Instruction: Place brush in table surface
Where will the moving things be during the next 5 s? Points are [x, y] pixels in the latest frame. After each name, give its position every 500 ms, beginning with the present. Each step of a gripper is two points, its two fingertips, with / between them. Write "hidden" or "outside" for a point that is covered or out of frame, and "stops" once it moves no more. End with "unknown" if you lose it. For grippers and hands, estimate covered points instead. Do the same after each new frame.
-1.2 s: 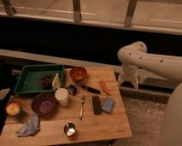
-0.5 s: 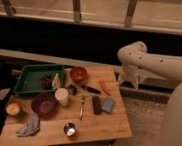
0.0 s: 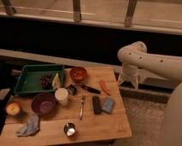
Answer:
robot's right gripper: [120, 85]/[138, 88] [120, 85]/[138, 88] [120, 85]/[138, 87] [104, 84]/[121, 82] [90, 85]/[106, 80] [89, 86]/[105, 81] [84, 86]/[98, 80] [81, 86]/[95, 79] [80, 87]/[93, 80] [76, 88]/[88, 81] [76, 90]/[87, 82]

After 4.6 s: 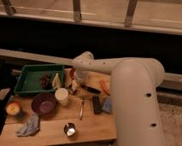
black-handled dish brush: [84, 89] [84, 89] [84, 89] [81, 90] [80, 88] [82, 85] [87, 82] [92, 79] [95, 80] [92, 84] [88, 87]
robot's right gripper: [75, 89]/[87, 81] [77, 90]/[88, 82] [82, 90]/[89, 85] [84, 89]/[85, 89] [83, 88]/[84, 87] [86, 83]/[86, 82] [92, 74]/[93, 73] [99, 72]/[100, 71] [99, 78]/[100, 77] [97, 82]/[98, 82] [91, 86]/[94, 84]

